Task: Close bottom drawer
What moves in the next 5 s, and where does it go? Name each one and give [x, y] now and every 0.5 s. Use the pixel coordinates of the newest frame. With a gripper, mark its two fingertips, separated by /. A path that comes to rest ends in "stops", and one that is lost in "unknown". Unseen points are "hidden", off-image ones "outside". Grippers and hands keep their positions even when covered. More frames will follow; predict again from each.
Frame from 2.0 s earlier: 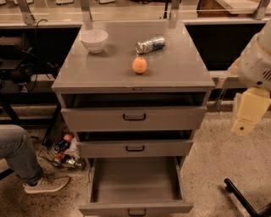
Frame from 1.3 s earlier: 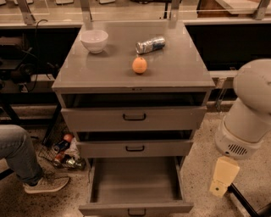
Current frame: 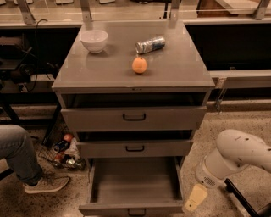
grey drawer with black handle: [136, 186] [136, 186] [136, 186] [136, 186] [136, 186] [136, 186] [136, 186] [136, 186] [136, 186] [136, 183] [136, 180]
robot gripper with yellow fingers: [187, 211]/[187, 195] [184, 211]/[187, 192] [180, 211]/[187, 189] [178, 212]/[185, 190] [178, 212]/[183, 199] [177, 213]/[180, 207] [176, 215]/[177, 210] [174, 215]/[175, 214] [170, 215]/[170, 211] [166, 212]/[165, 208] [163, 209]/[162, 205]

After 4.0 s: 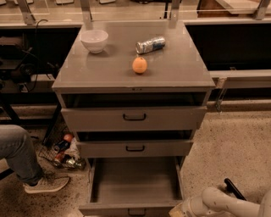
grey drawer with black handle: [136, 186] [136, 183] [136, 180] [136, 178] [136, 178] [135, 173] [135, 170] [135, 168] [135, 164] [135, 161] [135, 159]
robot gripper with yellow fingers: [170, 215]/[170, 211] [166, 212]/[165, 208] [163, 209]/[162, 205] [161, 207]/[160, 202] [160, 205]/[159, 200] [158, 199]/[157, 194] [156, 194]/[155, 189] [155, 189]/[153, 185] [154, 182]/[153, 178] [153, 176]/[151, 172] [152, 173]/[151, 169]

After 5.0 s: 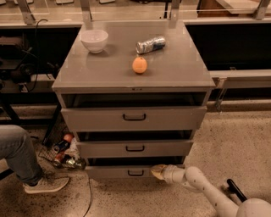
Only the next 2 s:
robot gripper with yellow fingers: [152, 173]/[151, 169] [151, 169]/[150, 165] [154, 173]/[153, 169] [159, 181]/[158, 176] [164, 188]/[162, 184]

